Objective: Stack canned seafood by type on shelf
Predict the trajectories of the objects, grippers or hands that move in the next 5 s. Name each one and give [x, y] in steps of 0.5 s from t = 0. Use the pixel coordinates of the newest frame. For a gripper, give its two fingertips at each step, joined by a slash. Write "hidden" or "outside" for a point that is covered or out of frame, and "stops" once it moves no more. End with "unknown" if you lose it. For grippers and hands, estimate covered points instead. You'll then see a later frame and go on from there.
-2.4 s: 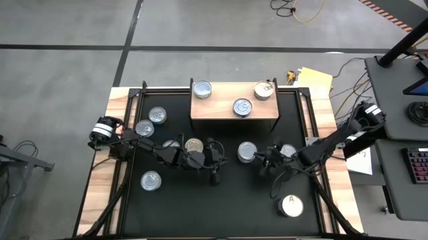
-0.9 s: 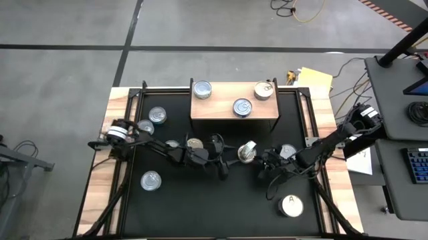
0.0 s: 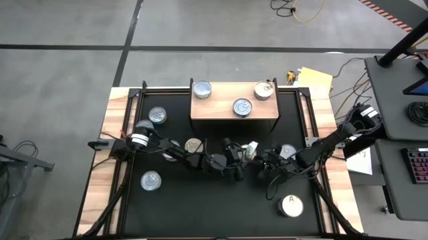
silver can with pale green label: [251, 150] [251, 146] [250, 145] [250, 146] [251, 147] [249, 149] [249, 150] [249, 150] [249, 150] [237, 147] [217, 159]
left gripper: [250, 161]/[247, 147] [247, 159]/[245, 147] [246, 157]/[244, 148] [248, 156]/[244, 146] [249, 155]/[245, 145] [250, 155]/[244, 146] [250, 155]/[243, 147] [250, 154]/[243, 147] [250, 154]/[244, 148] [237, 153]/[231, 147] [211, 161]/[209, 163]
right gripper: [254, 157]/[253, 161] [254, 157]/[253, 161] [261, 153]/[258, 167] [260, 151]/[258, 167] [259, 149]/[257, 167] [254, 154]/[252, 165] [252, 156]/[250, 164] [251, 157]/[250, 164] [253, 158]/[252, 164] [255, 166]/[256, 169] [246, 170]/[248, 172]

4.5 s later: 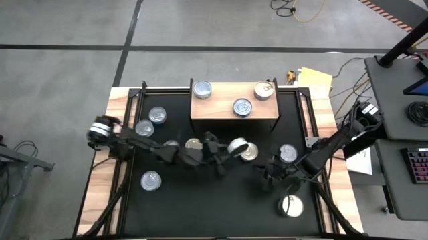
silver can with pale green label: [237, 147] [217, 159] [216, 160] [215, 162] [215, 163] [214, 161] [215, 155] [213, 122] [208, 97] [204, 88] [203, 86]
left gripper: [237, 153]/[231, 147] [211, 161]/[209, 163] [210, 161]/[209, 163] [209, 162]/[208, 164] [209, 164]/[207, 165] [208, 164]/[206, 166] [207, 159]/[204, 156] [199, 151]/[200, 139] [186, 137]/[184, 123] [184, 131]/[179, 118] [184, 131]/[179, 117]
right gripper: [255, 166]/[256, 169] [246, 170]/[248, 172] [234, 171]/[237, 173] [222, 170]/[226, 174] [216, 158]/[220, 169] [217, 158]/[219, 165] [218, 152]/[220, 157] [217, 119]/[219, 124] [212, 94]/[214, 99] [207, 85]/[209, 92] [207, 82]/[207, 90]

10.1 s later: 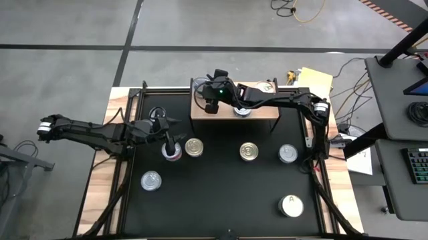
left gripper: [187, 135]/[183, 121] [187, 135]/[183, 121] [187, 136]/[183, 121] [187, 137]/[183, 122] [187, 137]/[183, 122] [187, 137]/[183, 122] [191, 143]/[188, 130] [197, 152]/[194, 140] [204, 163]/[201, 151] [205, 166]/[201, 155] [202, 164]/[195, 154]
right gripper: [207, 75]/[200, 94] [206, 76]/[200, 94] [206, 76]/[200, 95] [207, 75]/[200, 95] [208, 74]/[200, 95] [210, 72]/[202, 95] [218, 84]/[212, 106] [228, 105]/[224, 124] [239, 135]/[236, 151] [250, 149]/[246, 163] [260, 152]/[257, 165]

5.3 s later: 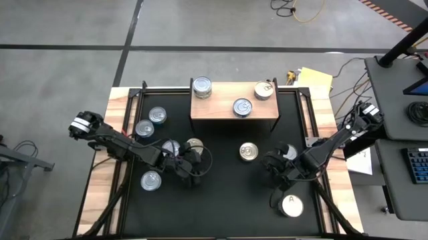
silver can with red label: [172, 150] [172, 150] [172, 150] [174, 153] [175, 156] [176, 157] [177, 158] [178, 160] [180, 161] stops
left gripper: [200, 162]/[192, 153] [189, 169]/[182, 155] [186, 168]/[171, 152] [185, 167]/[170, 152] [185, 165]/[169, 151] [185, 165]/[169, 151] [185, 166]/[169, 152] [186, 166]/[170, 154] [187, 167]/[172, 155] [187, 171]/[170, 156] [185, 174]/[169, 157]
right gripper: [265, 154]/[263, 167] [261, 157]/[263, 166] [258, 157]/[261, 164] [258, 157]/[261, 164] [258, 157]/[261, 164] [257, 157]/[261, 164] [258, 157]/[261, 164] [258, 157]/[261, 164] [258, 157]/[261, 164] [251, 161]/[254, 165] [235, 166]/[237, 168]

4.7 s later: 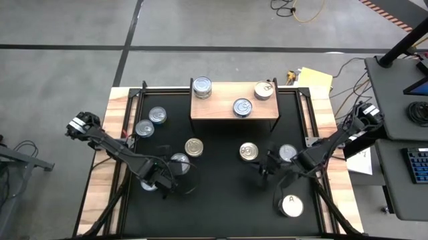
silver can with red label: [180, 163] [180, 163] [180, 163] [180, 163] [183, 163] [185, 164] [190, 167] [194, 170] [198, 173] [202, 175] [203, 176]
left gripper: [187, 172]/[170, 157] [184, 175]/[168, 157] [179, 177]/[167, 159] [180, 177]/[169, 159] [183, 175]/[172, 160] [183, 176]/[174, 161] [186, 176]/[178, 163] [188, 178]/[179, 165] [191, 179]/[178, 166] [193, 180]/[177, 167] [196, 184]/[179, 170]
right gripper: [249, 163]/[251, 166] [225, 168]/[228, 170] [205, 167]/[209, 168] [199, 147]/[200, 169] [197, 147]/[197, 169] [197, 147]/[197, 169] [199, 153]/[201, 174] [203, 156]/[204, 176] [206, 156]/[208, 176] [209, 155]/[211, 175] [214, 155]/[215, 173]

